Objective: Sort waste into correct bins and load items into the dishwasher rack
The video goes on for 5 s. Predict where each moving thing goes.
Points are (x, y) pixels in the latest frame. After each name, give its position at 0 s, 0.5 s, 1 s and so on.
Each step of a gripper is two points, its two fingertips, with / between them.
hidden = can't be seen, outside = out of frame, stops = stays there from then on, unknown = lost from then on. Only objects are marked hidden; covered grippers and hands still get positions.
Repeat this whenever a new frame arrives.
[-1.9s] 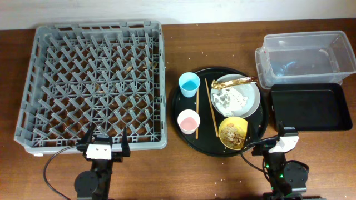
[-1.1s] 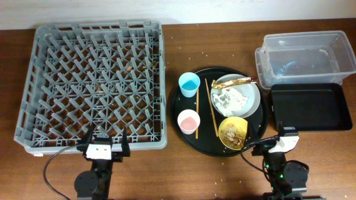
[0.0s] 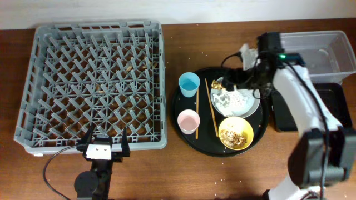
crumpled white napkin: (230, 101) (236, 87) (273, 67) (283, 64) stops
gold foil wrapper: (234, 83) (235, 85) (235, 86) (235, 86) (238, 90) (276, 77) (300, 65) stops
yellow bowl: (236, 133) (236, 133) (236, 133) (236, 133) (236, 133) (236, 133) (236, 133) (236, 133) (249, 111) (285, 93) (309, 91)
food scraps: (233, 137) (233, 137) (233, 137) (233, 137) (233, 137) (233, 137) (233, 137) (235, 138) (248, 115) (289, 101) (303, 111)
robot's right gripper: (223, 83)/(245, 82) (232, 100)/(233, 100) (303, 43)/(305, 44) (233, 56)/(258, 67) (235, 87)/(239, 89) (299, 42)/(313, 51) (215, 100)/(239, 100) (210, 130)/(225, 128) (221, 121)/(222, 121) (298, 81)/(298, 81) (326, 83)/(326, 84)

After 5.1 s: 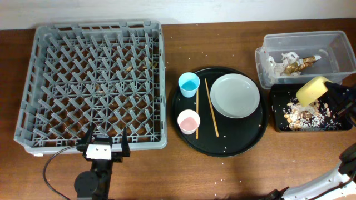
yellow bowl: (313, 91) (299, 93) (247, 129) (236, 136) stops
pink cup: (189, 121) (189, 121) (189, 121) (195, 107) (203, 89) (205, 74) (183, 69) (162, 64) (148, 70) (148, 92) (147, 114)
robot's left gripper: (93, 127)/(123, 128) (93, 127)/(123, 128) (93, 127)/(123, 128) (93, 127)/(123, 128) (92, 112)/(125, 116) (163, 71)/(163, 54) (172, 73)/(175, 61) (172, 71)/(173, 62) (129, 76)/(144, 70) (136, 112)/(158, 112) (124, 63)/(147, 59)
robot's right gripper: (326, 83)/(326, 83) (302, 86)/(302, 86) (221, 135)/(221, 135) (196, 111)/(209, 111) (221, 82)/(221, 82) (219, 70)/(219, 70) (184, 58)/(184, 58) (174, 66)/(177, 66) (222, 76)/(242, 73) (203, 72)/(222, 73) (198, 79)/(198, 79)

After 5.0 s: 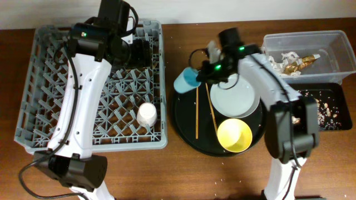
yellow bowl: (235, 135) (235, 135) (235, 135) (235, 135) (235, 135) (235, 135) (235, 135) (235, 135) (233, 133) (152, 31) (133, 29)
blue cup: (187, 81) (196, 52) (169, 57) (145, 63) (147, 78) (147, 87) stops
robot's left gripper: (124, 63)/(147, 59) (181, 63)/(183, 57) (181, 62)/(181, 59) (136, 72)/(152, 70) (134, 78)/(160, 77) (148, 90)/(154, 90) (163, 61)/(177, 61) (212, 98)/(223, 101) (221, 123)/(221, 123) (117, 21)/(117, 21) (122, 33)/(122, 33)
robot's right gripper: (198, 79)/(198, 79) (211, 49)/(211, 49) (182, 56)/(186, 56) (210, 77)/(225, 81) (224, 66)/(239, 69) (246, 60)/(265, 62) (252, 60)/(274, 63) (285, 62)/(309, 72) stops

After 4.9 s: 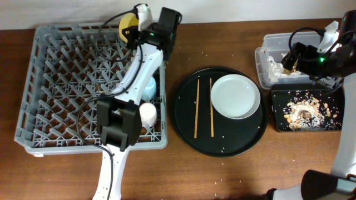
yellow bowl: (131, 28) (140, 36) (144, 45) (145, 49) (147, 52) (149, 55) stops
light grey plate: (235, 96) (235, 96) (235, 96) (238, 99) (228, 74) (216, 46) hidden (113, 35) (120, 45) stops
wooden chopstick: (197, 108) (197, 108) (197, 108) (197, 108) (198, 109) (199, 109) (199, 109) (199, 109) (199, 108) (200, 106) (157, 70)
robot's left gripper: (122, 31)/(122, 31) (130, 39)/(130, 39) (150, 48)/(172, 51) (211, 91)/(220, 93) (221, 92)/(221, 92) (111, 11)/(111, 11) (91, 21)/(91, 21) (99, 32)/(106, 34) (179, 49)/(197, 53) (201, 104)/(203, 105) (153, 49)/(153, 49)

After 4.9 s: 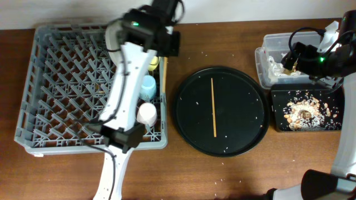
wooden chopstick: (165, 64) (127, 92) stops
wooden chopstick: (214, 107) (214, 107) (214, 107) (219, 105) (224, 104) (229, 102) (202, 81) (175, 61) (151, 78) (132, 92) (132, 92)
robot's left gripper: (172, 52)/(172, 52) (117, 85)/(125, 85) (203, 84)/(212, 86) (213, 102)/(213, 102) (160, 39)/(163, 39) (222, 85)/(237, 90) (226, 99)/(226, 99) (183, 55)/(183, 55) (120, 82)/(132, 81) (80, 57)/(117, 52) (80, 58)/(118, 53)
robot's right gripper: (283, 61)/(311, 74) (283, 61)/(310, 75) (283, 61)/(310, 75) (283, 61)/(310, 75) (283, 61)/(310, 75) (283, 61)/(310, 75) (283, 61)/(310, 75) (283, 61)/(310, 75) (283, 61)/(310, 75) (283, 61)/(310, 75) (249, 85)/(282, 82)

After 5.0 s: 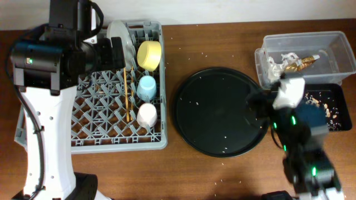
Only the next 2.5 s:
robot's left gripper: (80, 58)/(118, 53) (80, 58)/(117, 53) (73, 56)/(111, 52) (74, 127)/(106, 121) (83, 129)/(115, 127) (83, 129)/(115, 127)
robot's right gripper: (249, 85)/(282, 82) (247, 122)/(276, 119) stops

